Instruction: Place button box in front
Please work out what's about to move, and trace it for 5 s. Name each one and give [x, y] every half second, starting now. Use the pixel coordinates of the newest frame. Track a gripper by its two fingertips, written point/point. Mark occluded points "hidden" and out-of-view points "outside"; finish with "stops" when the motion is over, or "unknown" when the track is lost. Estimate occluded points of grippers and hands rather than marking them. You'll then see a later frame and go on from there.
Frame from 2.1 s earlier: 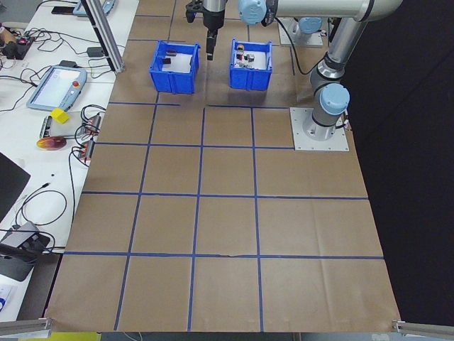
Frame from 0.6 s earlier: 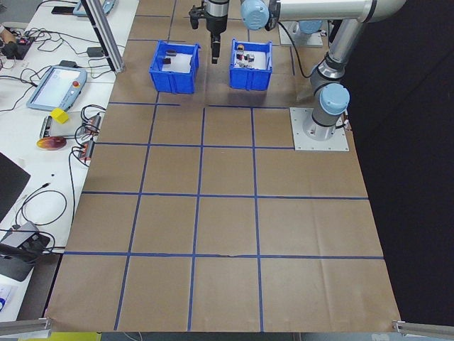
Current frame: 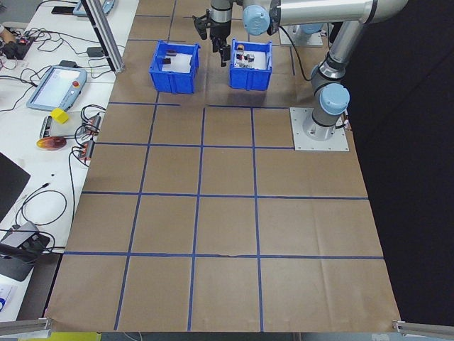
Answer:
blue bin with buttons: [250, 65] [250, 65] [250, 65] [250, 65] [250, 65] [250, 65] [250, 65] [250, 65] [248, 64] [243, 64] [239, 63]
blue bin with dark cylinders: [175, 67] [175, 67] [175, 67] [175, 67] [175, 67] [175, 67] [172, 59] [169, 49] [174, 40] [183, 30] [193, 21]
left gripper: outside outside outside [184, 42]/[203, 45] [184, 51]/[203, 54] [184, 60]/[202, 62] [183, 49]/[196, 51] [183, 37]/[189, 38] [188, 27]/[192, 27] [197, 17]/[201, 17] [206, 7]/[210, 8]
right gripper: [223, 66]/[228, 60] [230, 60]/[240, 57] [237, 53]/[253, 53] [244, 48]/[264, 50] [251, 49]/[270, 50] [258, 51]/[277, 50] [262, 55]/[275, 55] [266, 60]/[273, 60] [265, 61]/[269, 61] [261, 60]/[265, 60] [257, 59]/[261, 59]

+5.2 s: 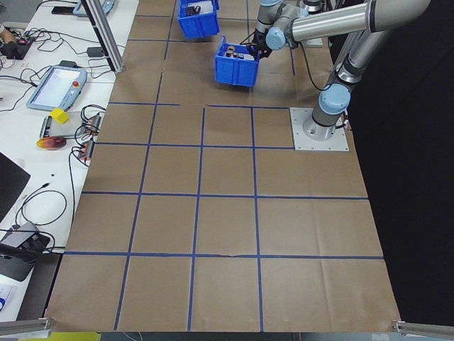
blue bin with buttons: [237, 63] [217, 62] [197, 60] [188, 59] [182, 58] [177, 57] [176, 57] [177, 58] stops
blue bin with dark cylinders: [198, 16] [198, 16] [197, 16] [197, 14] [197, 12] [198, 9] [199, 6] hidden hidden hidden [234, 33]
left gripper: [211, 3]/[214, 3] [211, 3]/[214, 3] [211, 3]/[214, 3] outside outside outside outside outside outside outside [249, 21]/[253, 21]
right gripper: [255, 59]/[259, 59] [236, 57]/[240, 57] [217, 56]/[220, 56] [207, 55]/[211, 55] [201, 55]/[205, 55] [196, 56]/[200, 56] [195, 57]/[199, 57] [195, 53]/[206, 55] [195, 49]/[212, 54] [199, 46]/[211, 47] [205, 43]/[208, 39]

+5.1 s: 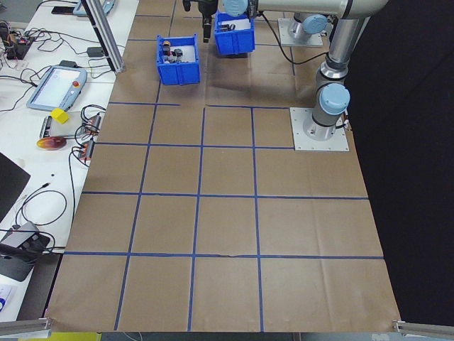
blue bin with dark cylinders: [234, 33] [238, 41] [242, 49] [246, 57] stops
left gripper: [249, 21]/[253, 21] [251, 29]/[257, 29] [254, 36]/[262, 36] [256, 44]/[267, 44] [253, 31]/[269, 33] outside outside outside outside outside outside
right gripper: [206, 43]/[208, 38] [212, 48]/[214, 43] [218, 54]/[219, 49] [224, 60]/[225, 54] [226, 57]/[227, 52] [226, 57]/[227, 52] [226, 58]/[227, 53] [226, 60]/[227, 54] [224, 59]/[227, 54] stops

